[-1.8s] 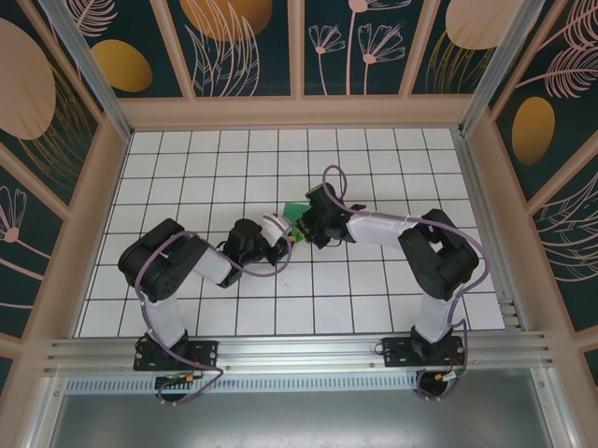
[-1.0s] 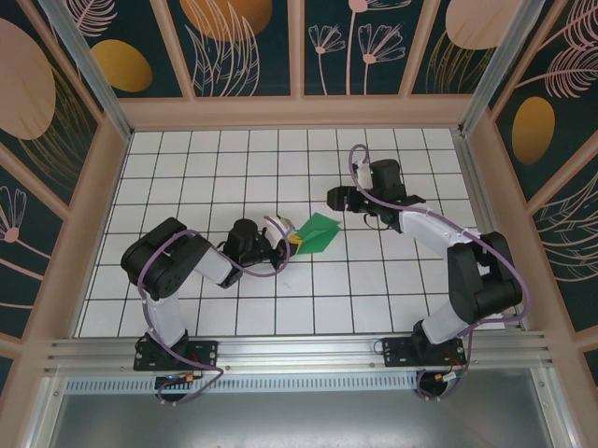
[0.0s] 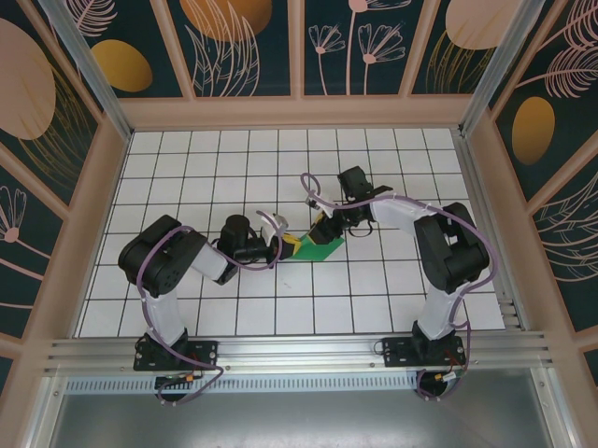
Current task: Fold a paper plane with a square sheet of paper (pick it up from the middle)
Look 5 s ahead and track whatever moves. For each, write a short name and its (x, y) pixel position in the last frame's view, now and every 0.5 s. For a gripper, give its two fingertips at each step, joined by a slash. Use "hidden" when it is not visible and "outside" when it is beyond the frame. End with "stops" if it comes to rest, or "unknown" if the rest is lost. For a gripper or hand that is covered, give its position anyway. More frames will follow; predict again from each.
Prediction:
robot's left gripper: (299, 243)/(300, 244) (297, 243)/(299, 246) (294, 244)/(297, 249) (292, 241)/(296, 246) (285, 231)/(293, 239) (291, 238)/(298, 246) (297, 242)/(299, 246) (299, 241)/(300, 242) (304, 242)/(305, 242) stops
robot's right gripper: (308, 237)/(313, 229) (310, 237)/(311, 236) (309, 235)/(309, 235) (311, 234)/(311, 234) (310, 233)/(310, 233) (311, 233)/(311, 233) (311, 234)/(311, 234) (319, 210)/(325, 206) (322, 222)/(334, 227) (320, 229)/(330, 238) (316, 230)/(326, 240)

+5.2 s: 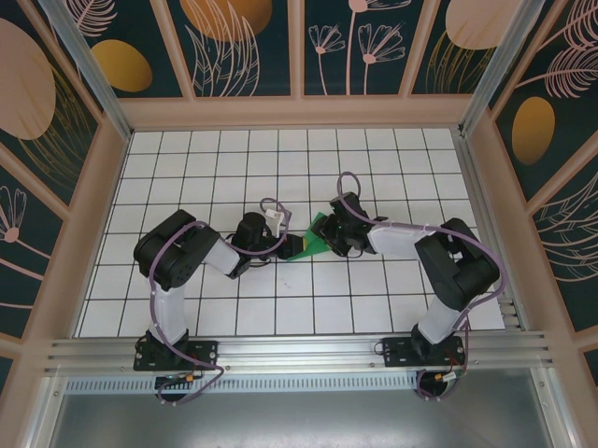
robot's left gripper: (304, 243)/(307, 243) (294, 236)/(302, 236) (301, 240)/(308, 240) (306, 243)/(309, 243) (308, 242)/(309, 242) (309, 242)/(311, 241) (310, 241)/(312, 240) (309, 239)/(313, 238) (305, 240)/(310, 239) (302, 245)/(309, 244) (308, 242)/(314, 242)

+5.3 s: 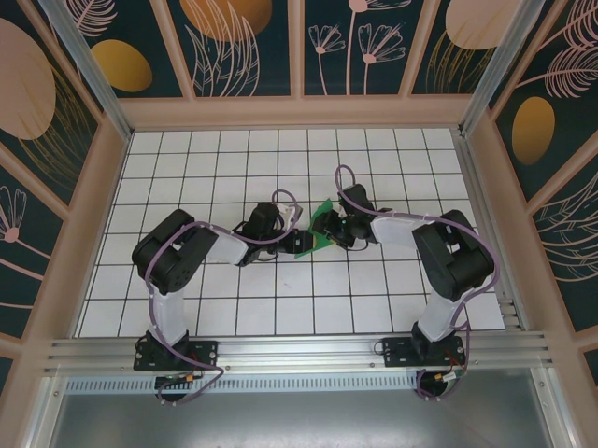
green folded paper: (320, 230) (322, 228) (328, 228) (330, 228) (331, 227) (332, 227) (332, 226) (332, 225) (333, 224) (342, 227) (344, 228)
robot's left gripper: (310, 241)/(315, 241) (312, 237)/(315, 238) (319, 237)/(320, 237) (322, 237)/(323, 237) (321, 235)/(326, 235) (310, 232)/(317, 233) (312, 239)/(320, 241) (316, 236)/(323, 238) (319, 235)/(321, 236) (330, 235)/(331, 236) (333, 237)/(335, 237)
robot's right gripper: (316, 229)/(328, 237) (318, 228)/(329, 236) (324, 222)/(336, 229) (328, 224)/(340, 231) (330, 224)/(340, 230) (330, 223)/(340, 230) (330, 222)/(340, 229) (330, 222)/(340, 229) (329, 220)/(339, 228) (335, 219)/(346, 226) (340, 218)/(351, 225)

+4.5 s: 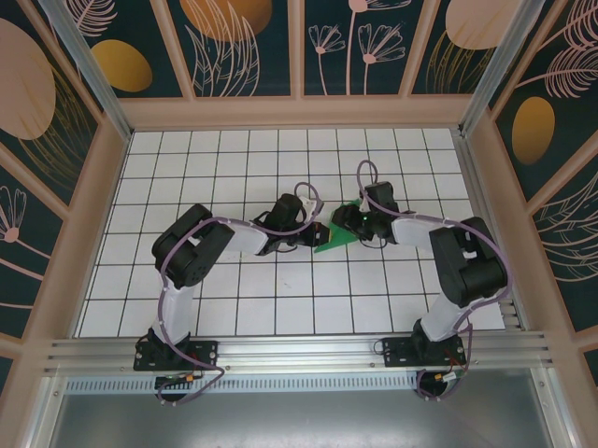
robot's right gripper: (334, 219)/(346, 226) (340, 218)/(351, 225) (342, 224)/(353, 231) (343, 224)/(353, 230) (343, 223)/(353, 230) (343, 222)/(352, 229) (342, 221)/(352, 229) (345, 214)/(357, 222) (346, 218)/(357, 226) stops

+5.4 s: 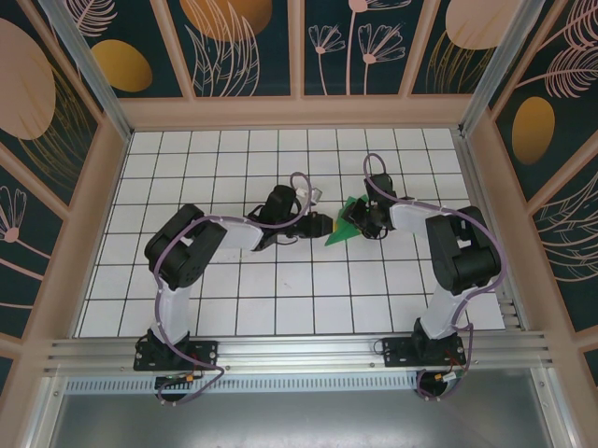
robot's left gripper: (332, 227)/(337, 227) (338, 235)/(343, 235) (336, 234)/(340, 234) (334, 229)/(339, 229) (331, 226)/(339, 226) (332, 227)/(339, 228) (334, 227)/(340, 228) (336, 226)/(336, 226) (343, 228)/(343, 228) stops

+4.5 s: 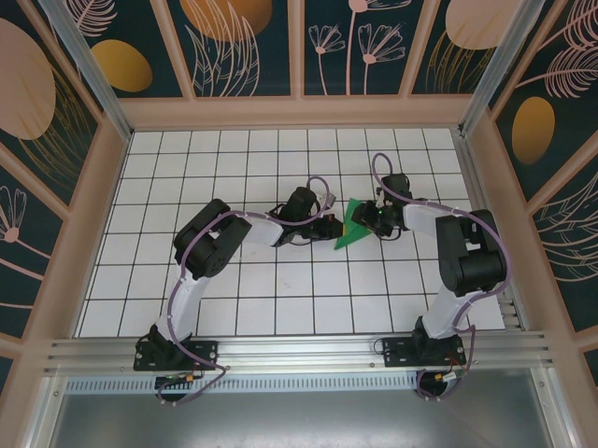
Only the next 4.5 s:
robot's right gripper: (355, 220)/(366, 226) (356, 220)/(367, 226) (358, 221)/(367, 226) (356, 220)/(367, 226) (355, 219)/(367, 225) (355, 219)/(367, 226) (355, 219)/(367, 226) (354, 218)/(366, 225) (352, 202)/(360, 207) (348, 216)/(353, 219)

